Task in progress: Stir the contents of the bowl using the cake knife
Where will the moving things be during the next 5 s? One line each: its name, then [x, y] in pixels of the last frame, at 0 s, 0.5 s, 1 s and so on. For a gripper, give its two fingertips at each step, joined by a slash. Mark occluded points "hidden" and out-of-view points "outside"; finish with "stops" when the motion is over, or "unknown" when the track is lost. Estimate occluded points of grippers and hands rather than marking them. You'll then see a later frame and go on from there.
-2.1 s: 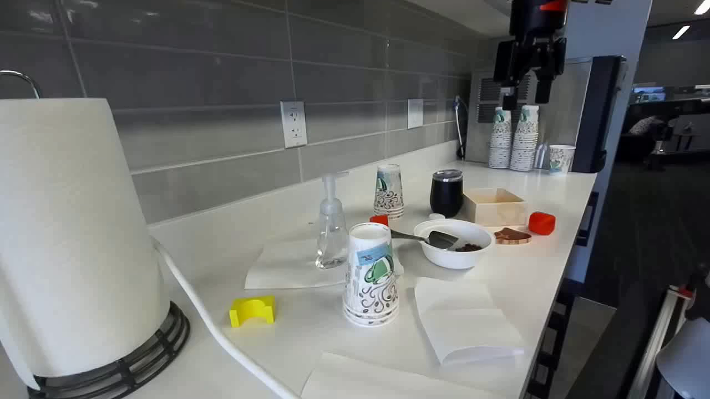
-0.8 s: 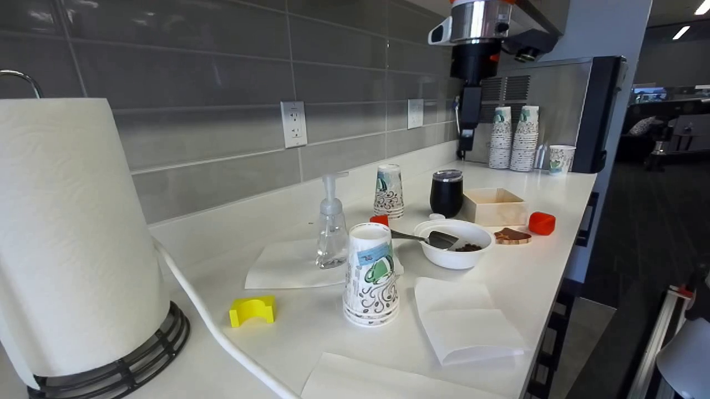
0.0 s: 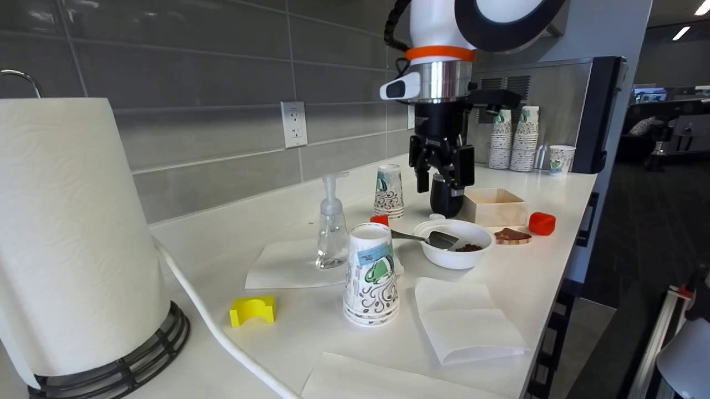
metal cake knife: [417, 237] [417, 237] [417, 237] [417, 237] [418, 237] [420, 237] [423, 237] [434, 223] [443, 209] [447, 204] [443, 216]
gripper: [423, 192]/[451, 207] [395, 208]/[432, 225] [389, 220]/[426, 236] [389, 227]/[424, 244] [395, 235]/[414, 246] [403, 243]/[405, 243] [404, 243]/[405, 243] [419, 233]/[420, 234] [431, 202]/[433, 203] [433, 200]/[435, 200] [434, 217]/[436, 217]

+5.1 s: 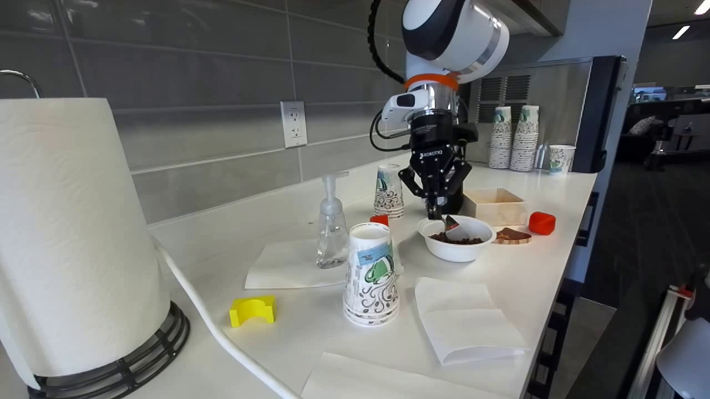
gripper: [435, 219]/[437, 219] [444, 225]/[446, 225] [441, 215]/[443, 215] [434, 214]/[436, 214] [440, 213]/[442, 212] [437, 205]/[439, 205] [432, 203]/[433, 203] [438, 205]/[440, 205] [448, 198]/[450, 198] [439, 192]/[441, 192] [434, 194]/[436, 193]

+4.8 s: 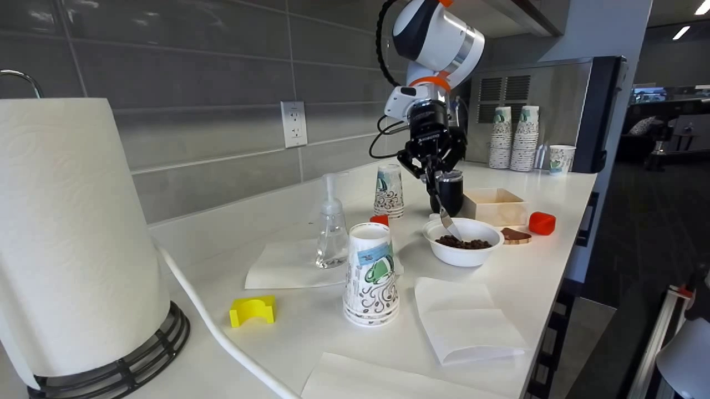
metal cake knife: [440, 207] [440, 207] [439, 204] [457, 201] [456, 201] [448, 203] [452, 203] [454, 203] [449, 203] [441, 203] [426, 199]
white bowl with dark contents: [463, 242] [463, 242] [463, 242] [463, 242] [463, 242] [463, 242] [463, 242] [463, 242] [456, 240] [447, 238] [434, 241]
gripper: [434, 194]/[436, 193] [434, 194]/[436, 194] [438, 191]/[440, 191] [461, 181]/[464, 180] [462, 179]/[464, 179] [450, 186]/[452, 186] [455, 185]/[457, 184] [460, 178]/[463, 178] [449, 189]/[451, 188] [445, 188]/[446, 188] [437, 175]/[439, 175]

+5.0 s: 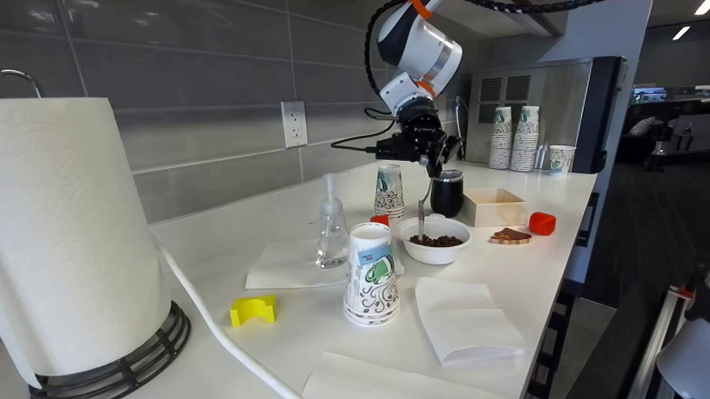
metal cake knife: [426, 199] [446, 200] [438, 202] [412, 204] [426, 203] [424, 204] [418, 207] [402, 210] [399, 212] [398, 217] [398, 225]
gripper: [437, 175]/[439, 175] [457, 167]/[459, 167] [446, 181]/[447, 181] [421, 183]/[423, 183] [435, 182]/[437, 182] [432, 185]/[433, 185] [423, 190]/[425, 190] [400, 199]/[402, 199] [394, 207]/[396, 206] [396, 216]/[398, 215] [396, 234]/[398, 234]

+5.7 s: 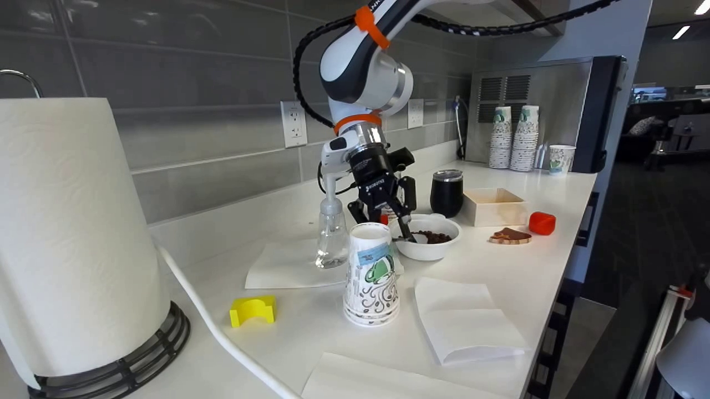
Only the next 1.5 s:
gripper: [388, 245]/[408, 238] [376, 242]/[416, 227] [373, 228]/[414, 215] [379, 214]/[423, 207]

